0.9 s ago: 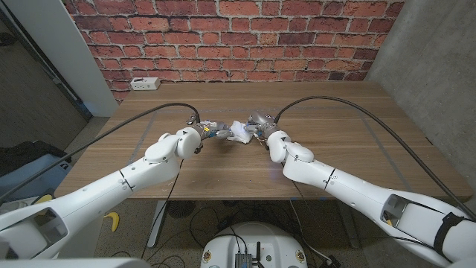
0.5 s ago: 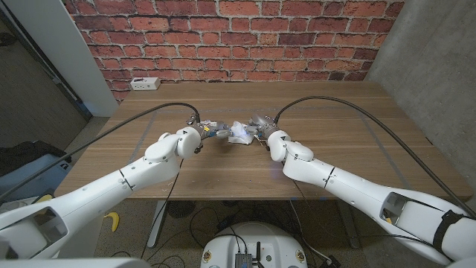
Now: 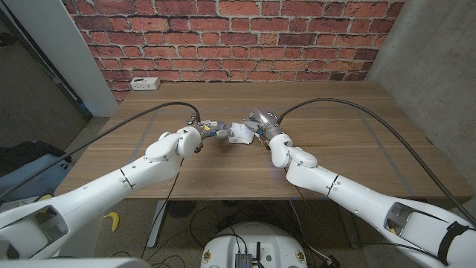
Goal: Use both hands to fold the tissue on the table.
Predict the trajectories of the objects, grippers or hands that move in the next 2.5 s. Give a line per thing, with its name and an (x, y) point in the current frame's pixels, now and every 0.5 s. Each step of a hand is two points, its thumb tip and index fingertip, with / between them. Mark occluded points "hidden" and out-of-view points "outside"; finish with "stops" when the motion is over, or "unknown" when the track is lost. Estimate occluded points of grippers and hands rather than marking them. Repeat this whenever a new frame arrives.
right robot hand: (244, 122)/(248, 121) (245, 125)/(249, 123) (243, 129)/(247, 126) (241, 133)/(246, 129) (243, 128)/(247, 124) (247, 121)/(248, 118)

